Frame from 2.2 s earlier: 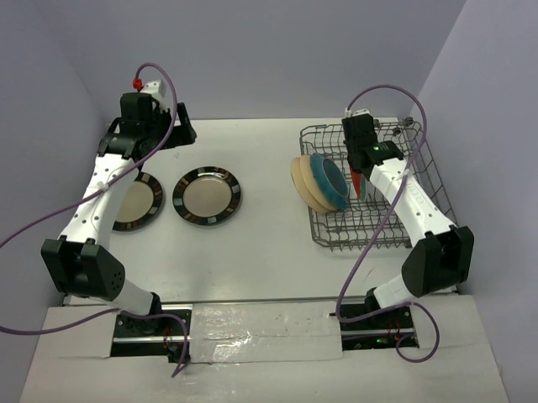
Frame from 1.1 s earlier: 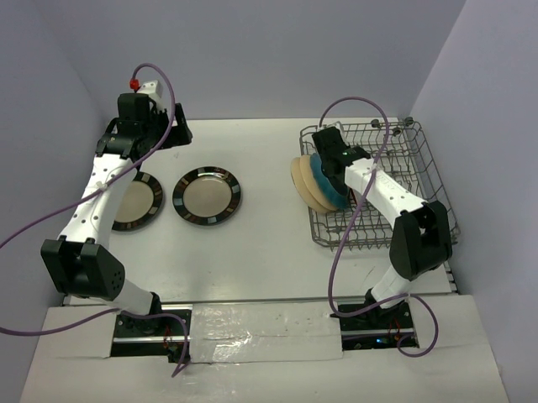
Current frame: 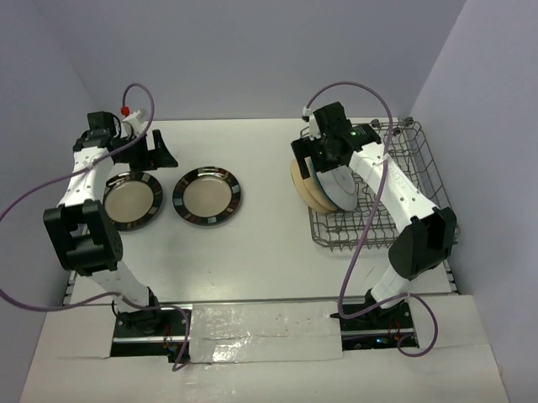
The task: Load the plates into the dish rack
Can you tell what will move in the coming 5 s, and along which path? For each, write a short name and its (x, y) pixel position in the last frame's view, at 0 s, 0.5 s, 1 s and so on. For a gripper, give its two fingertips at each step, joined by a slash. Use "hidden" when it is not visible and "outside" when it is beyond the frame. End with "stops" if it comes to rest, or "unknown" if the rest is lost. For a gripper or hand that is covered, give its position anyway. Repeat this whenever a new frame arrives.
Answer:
beige plate with dark striped rim: (207, 196) (211, 198) (217, 201) (226, 203) (234, 204) (242, 204) (250, 206) (268, 197) (350, 151) (390, 156) (377, 171)
robot's left gripper: (158, 167)/(178, 163) (168, 169)/(181, 169) (196, 186)/(201, 185) (207, 199)/(207, 198) (204, 179)/(204, 179) (221, 181)/(222, 181) (227, 182)/(227, 183) (221, 174)/(229, 177) (183, 137)/(207, 137) (174, 138)/(200, 137) (174, 138)/(200, 137)
robot's right gripper: (303, 175)/(330, 165) (297, 168)/(319, 163) (297, 168)/(317, 163) (298, 168)/(317, 165) (289, 169)/(306, 167) (270, 183)/(286, 176) (265, 191)/(270, 189) (282, 185)/(283, 185) (387, 142)/(388, 142) (408, 151)/(409, 151) (391, 161)/(392, 161)

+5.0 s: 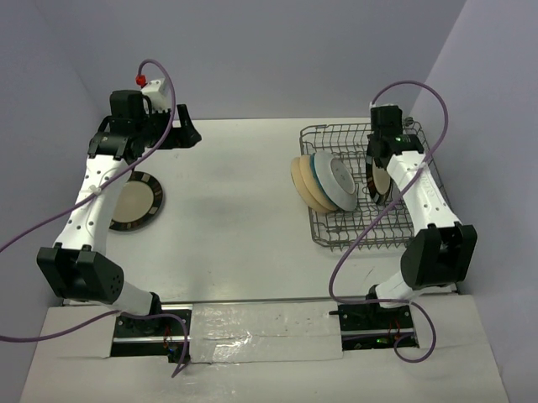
beige plate with dark striped rim: (378, 170) (365, 175) (354, 178) (352, 180) stops
beige plate with dark striped rim: (129, 201) (129, 201) (129, 201) (129, 201) (129, 201) (129, 201) (129, 201) (123, 191) (139, 193) (189, 154) (237, 171)
robot's left gripper: (174, 137)/(200, 136) (173, 140)/(199, 138) (170, 140)/(197, 139) (162, 148)/(187, 144) (152, 165)/(177, 161) (112, 213)/(140, 209) (124, 224)/(146, 242) (128, 214)/(129, 216) (137, 216)/(137, 216) (178, 180)/(178, 180) (216, 193)/(216, 193)
robot's right gripper: (393, 161)/(394, 160) (380, 165)/(381, 165) (351, 172)/(365, 166) (335, 179)/(358, 171) (319, 176)/(343, 169) (306, 167)/(330, 160) (303, 168)/(327, 161) (306, 166)/(331, 160) (299, 165)/(322, 160) (289, 159)/(309, 158) (277, 151)/(293, 150)

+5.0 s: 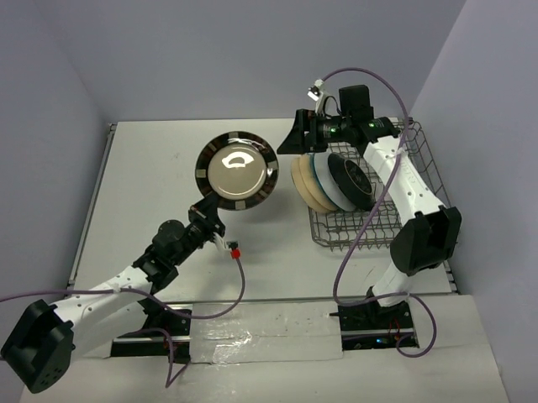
beige plate with dark striped rim: (236, 170) (252, 182) (254, 181) (269, 174) (384, 142) (400, 158) (398, 163) (388, 171) (375, 177) (370, 180) (368, 181)
robot's left gripper: (216, 193)/(216, 193) (230, 203)/(230, 203) (230, 202)/(230, 202) (223, 176)/(226, 195) (200, 132)/(227, 152) (208, 161)/(232, 166) (200, 158)/(224, 160) (197, 154)/(221, 157) (193, 153)/(218, 155) (191, 154)/(215, 156) (181, 156)/(205, 155)
robot's right gripper: (277, 151)/(293, 150) (266, 163)/(281, 165) (271, 173)/(274, 173) (291, 164)/(293, 164) (410, 141)/(413, 141) (416, 154)/(419, 154) (409, 151)/(412, 151) (398, 158)/(400, 158) (370, 166)/(387, 158) (346, 172)/(366, 164) (331, 154)/(359, 147)

